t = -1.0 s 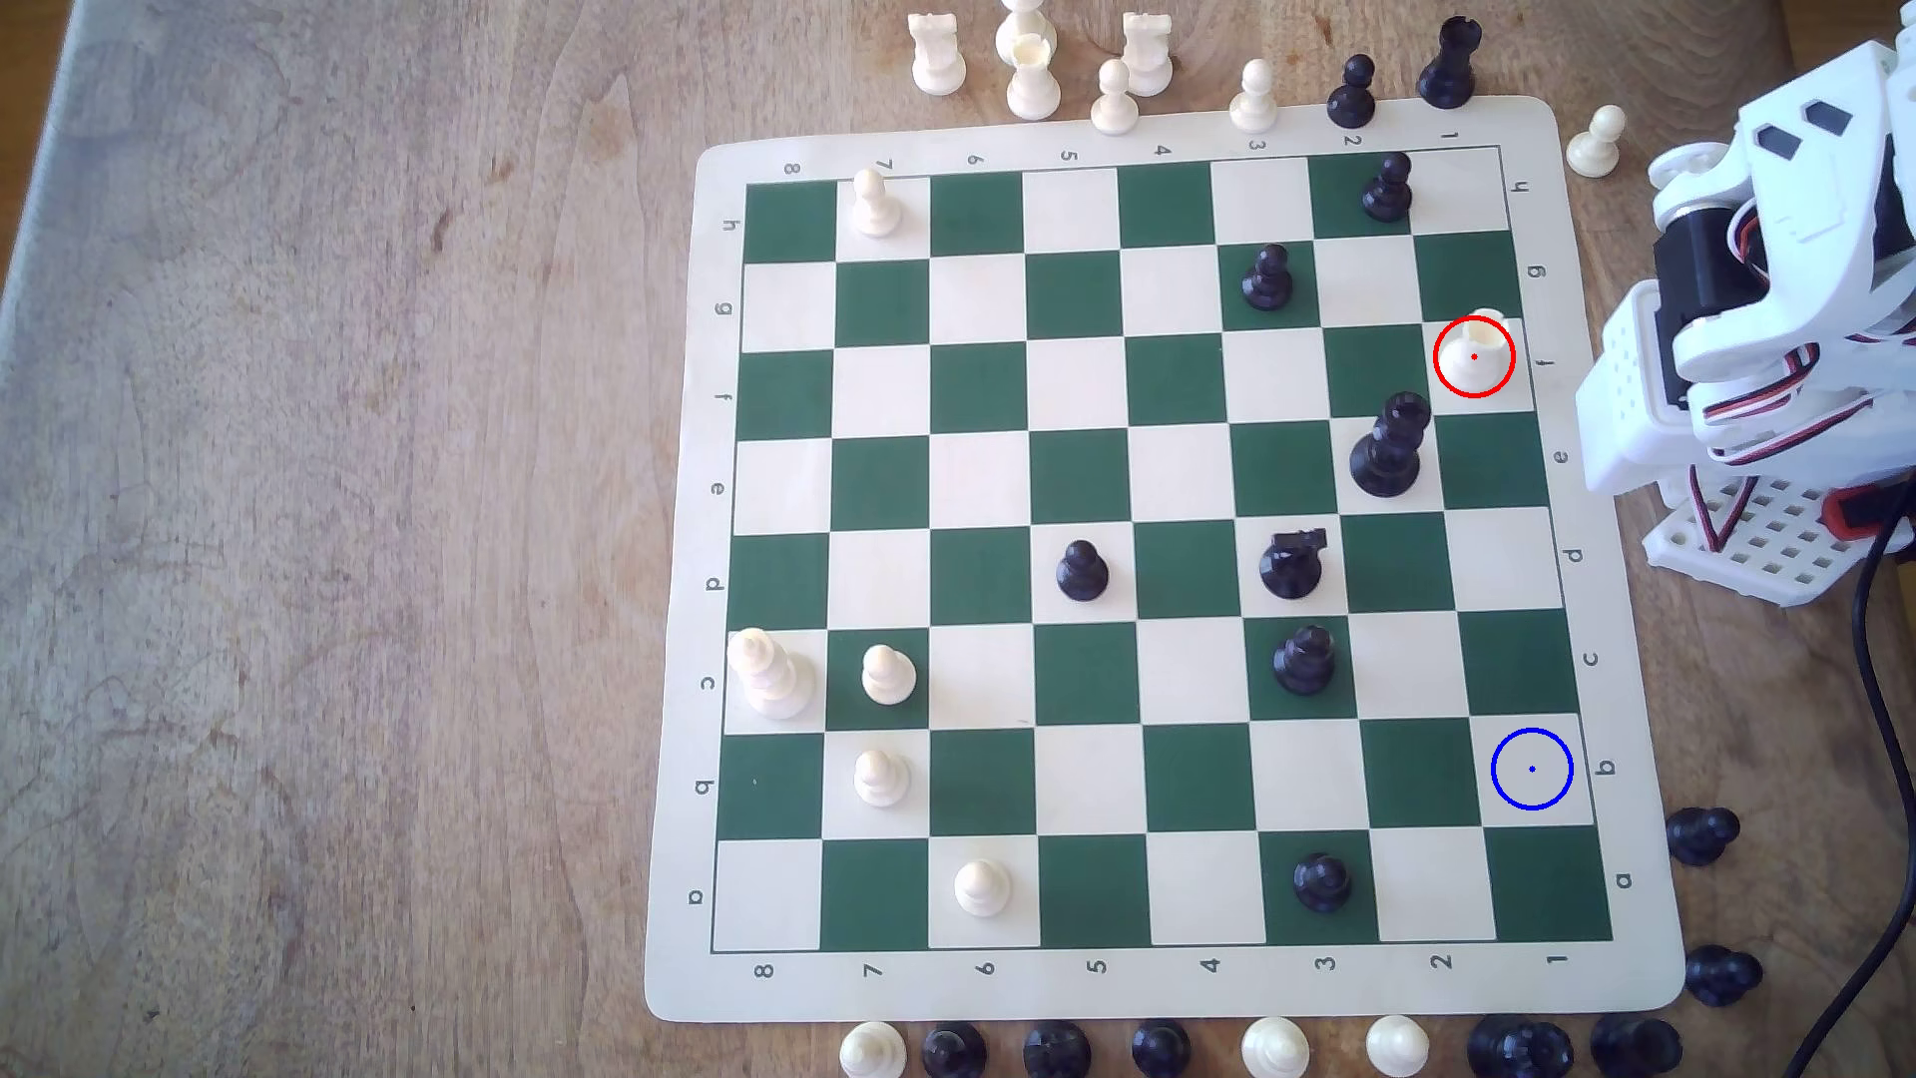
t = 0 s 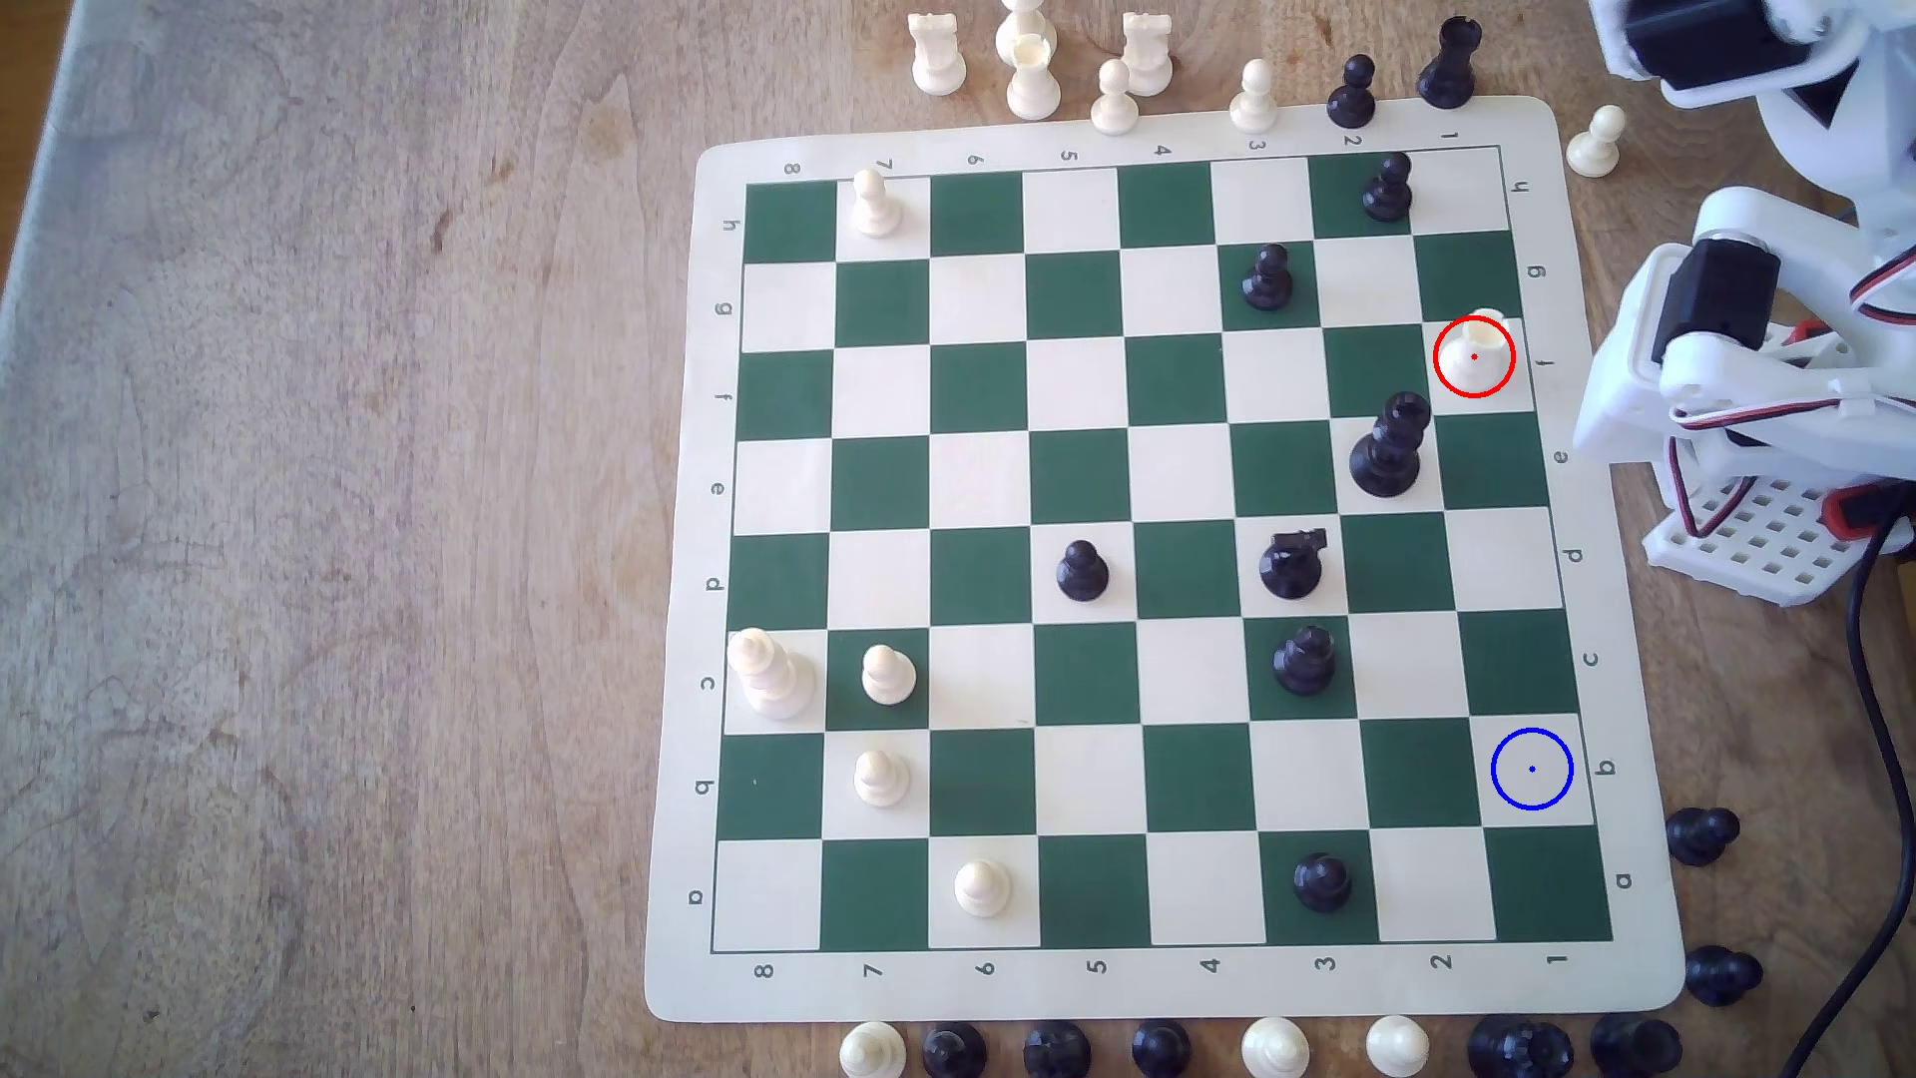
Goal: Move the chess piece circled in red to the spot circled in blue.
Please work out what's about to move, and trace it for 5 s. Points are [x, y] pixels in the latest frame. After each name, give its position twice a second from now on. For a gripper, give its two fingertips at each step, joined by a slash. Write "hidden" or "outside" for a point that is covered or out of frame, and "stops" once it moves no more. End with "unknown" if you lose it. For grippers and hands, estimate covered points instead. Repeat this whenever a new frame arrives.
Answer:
white chess piece: [1473, 350] [1473, 350] [1473, 350] [1473, 350] [1473, 350] [1473, 350] [1473, 350] [1473, 350] [1473, 350] [1477, 284] [1447, 240]
gripper: outside outside [1433, 134]/[1460, 81] [1489, 245]/[1510, 196] [1507, 319]/[1522, 274] [1486, 341]/[1497, 305] [1464, 335]/[1477, 295] [1459, 341]/[1471, 301] [1458, 345]/[1464, 322] [1477, 305]/[1480, 289] [1446, 240]/[1447, 221]

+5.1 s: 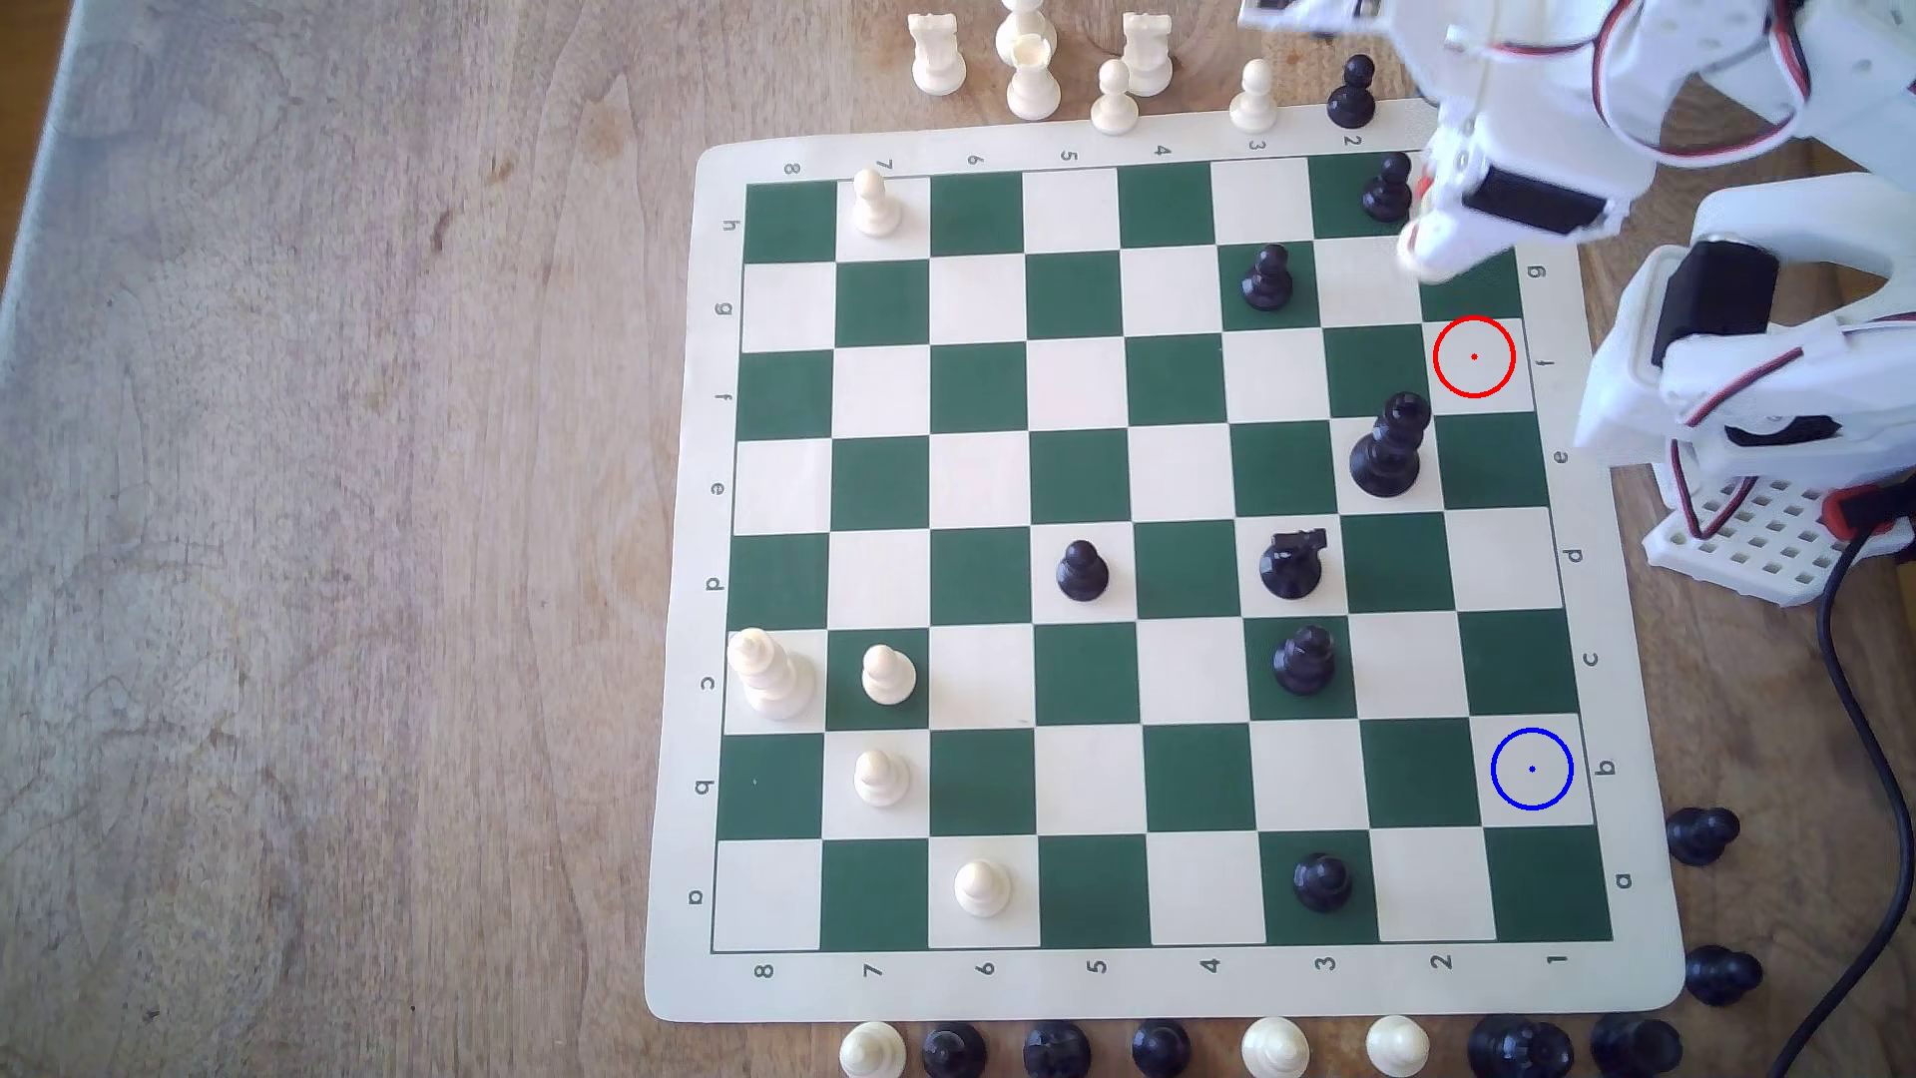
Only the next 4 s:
white chess piece: [1434, 237] [1484, 509] [1524, 662] hidden hidden hidden hidden hidden hidden
gripper: [1423, 261]/[1422, 241] [1478, 568]/[1467, 549] [1501, 722]/[1485, 704] [1523, 788]/[1507, 773] [1537, 810]/[1521, 796] [1551, 816]/[1534, 802] [1549, 817]/[1533, 803] [1553, 817]/[1536, 804] [1555, 814]/[1505, 772]

